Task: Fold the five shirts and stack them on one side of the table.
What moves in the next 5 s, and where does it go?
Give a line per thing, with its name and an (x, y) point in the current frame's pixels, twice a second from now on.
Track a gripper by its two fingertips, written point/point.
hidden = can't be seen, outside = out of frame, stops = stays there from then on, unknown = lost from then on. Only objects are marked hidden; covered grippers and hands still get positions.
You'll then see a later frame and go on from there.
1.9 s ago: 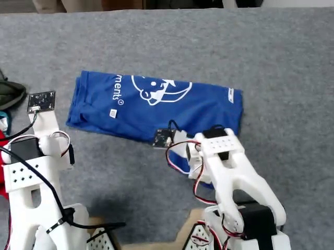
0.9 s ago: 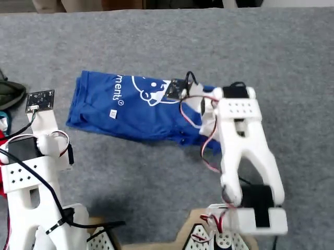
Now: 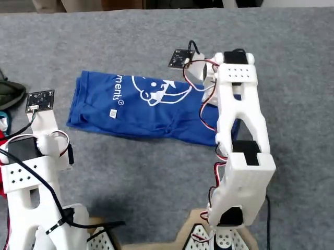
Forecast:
blue printed T-shirt: (155, 109) (155, 109) (155, 109) (155, 109) (155, 109) (153, 109) (151, 110) (148, 112) (144, 111) (162, 111) (178, 111)
left gripper: (64, 162)/(72, 161) (64, 157)/(71, 156) (64, 126)/(72, 124) (70, 99)/(83, 100) (77, 96)/(91, 95) (76, 97)/(84, 96) (76, 99)/(82, 99) (76, 101)/(82, 101) (71, 97)/(77, 98) (116, 86)/(121, 87) (168, 99)/(173, 101)
right gripper: (214, 104)/(220, 97) (218, 112)/(230, 103) (237, 108)/(249, 98) (231, 102)/(246, 94) (230, 102)/(244, 95) (231, 100)/(241, 95) (231, 100)/(239, 96) (230, 101)/(237, 97) (231, 98)/(244, 93) (276, 92)/(290, 91) (307, 94)/(321, 94)

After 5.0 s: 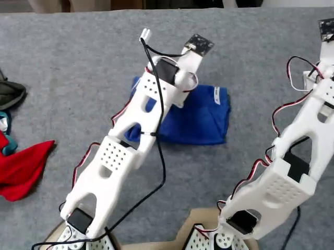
blue printed T-shirt: (179, 111) (185, 111) (186, 111) (186, 111) (189, 111) (189, 112) (189, 112) (189, 112) (189, 112) (197, 116) (197, 116)
left gripper: (172, 100)/(176, 102) (197, 100)/(201, 102) (204, 99)/(209, 101) (207, 99)/(212, 100) (213, 100)/(219, 101) (213, 104)/(230, 104) (174, 86)/(190, 85) (146, 90)/(157, 89) (120, 84)/(127, 82) (123, 85)/(130, 83) (152, 83)/(161, 82)
right gripper: (309, 94)/(323, 94) (309, 94)/(323, 94) (309, 94)/(323, 94) (309, 94)/(323, 94) (309, 94)/(323, 94) (309, 94)/(323, 94) (294, 90)/(307, 90) (206, 89)/(218, 82) (186, 105)/(195, 98) (205, 116)/(210, 111) (210, 97)/(222, 90)

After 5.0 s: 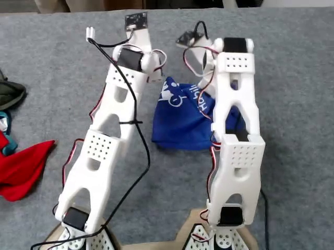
blue printed T-shirt: (197, 116) (195, 114) (193, 113) stops
left gripper: (152, 83)/(161, 82) (163, 90)/(173, 89) (164, 93)/(173, 92) (153, 88)/(159, 87) (142, 79)/(151, 79) (141, 82)/(149, 82) (139, 86)/(148, 86) (137, 89)/(145, 89) (134, 92)/(142, 93) (129, 96)/(136, 96) (128, 99)/(135, 99)
right gripper: (210, 97)/(222, 90) (263, 98)/(275, 93) (295, 99)/(306, 94) (270, 104)/(279, 99) (206, 116)/(212, 111) (210, 115)/(215, 111) (213, 115)/(219, 110) (215, 115)/(220, 110) (214, 115)/(219, 110) (204, 112)/(210, 107) (197, 114)/(203, 109)

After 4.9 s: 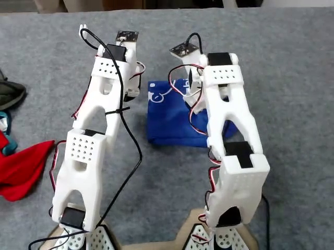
left gripper: (128, 99)/(135, 99) (128, 99)/(135, 99) (128, 99)/(135, 99) (128, 99)/(135, 99) (128, 99)/(135, 99) (128, 99)/(135, 99) (128, 99)/(135, 99) (132, 97)/(141, 97) (138, 96)/(146, 96) (144, 96)/(151, 96) (150, 96)/(156, 96)
right gripper: (197, 113)/(203, 108) (197, 119)/(203, 114) (205, 118)/(211, 113) (204, 120)/(210, 116) (212, 120)/(218, 115) (230, 120)/(235, 116) (235, 127)/(240, 123) (236, 112)/(243, 110) (234, 105)/(241, 103) (231, 102)/(238, 99) (228, 99)/(235, 96)

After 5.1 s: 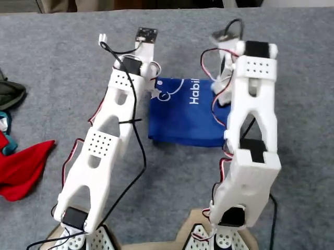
blue printed T-shirt: (195, 113) (195, 113) (195, 113) (195, 113) (195, 113) (195, 111) (196, 106) (198, 101) (199, 98) stops
right gripper: (222, 106)/(230, 102) (220, 140)/(228, 135) (228, 154)/(236, 146) (230, 155)/(236, 144) (229, 153)/(233, 141) (227, 144)/(231, 133) (230, 127)/(233, 117) (233, 110)/(235, 102) (233, 101)/(236, 94) (233, 99)/(235, 91) (244, 99)/(249, 88)

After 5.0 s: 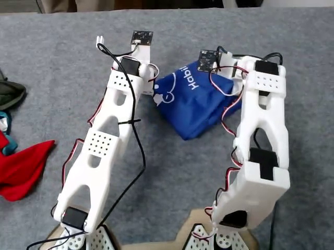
blue printed T-shirt: (200, 96) (200, 96) (200, 96) (200, 96) (200, 96) (199, 97) (244, 118) (288, 139) (331, 168) (333, 201) (333, 203)
left gripper: (146, 94)/(152, 95) (146, 94)/(152, 95) (146, 94)/(152, 95) (146, 94)/(152, 95) (145, 91)/(151, 91) (145, 91)/(151, 91) (145, 90)/(151, 90) (145, 89)/(151, 89) (143, 87)/(149, 87) (138, 92)/(144, 93) (129, 82)/(136, 82)
right gripper: (244, 99)/(249, 88) (251, 102)/(262, 95) (221, 96)/(232, 105) (218, 78)/(229, 90) (214, 73)/(228, 86) (216, 81)/(221, 86) outside outside outside outside outside

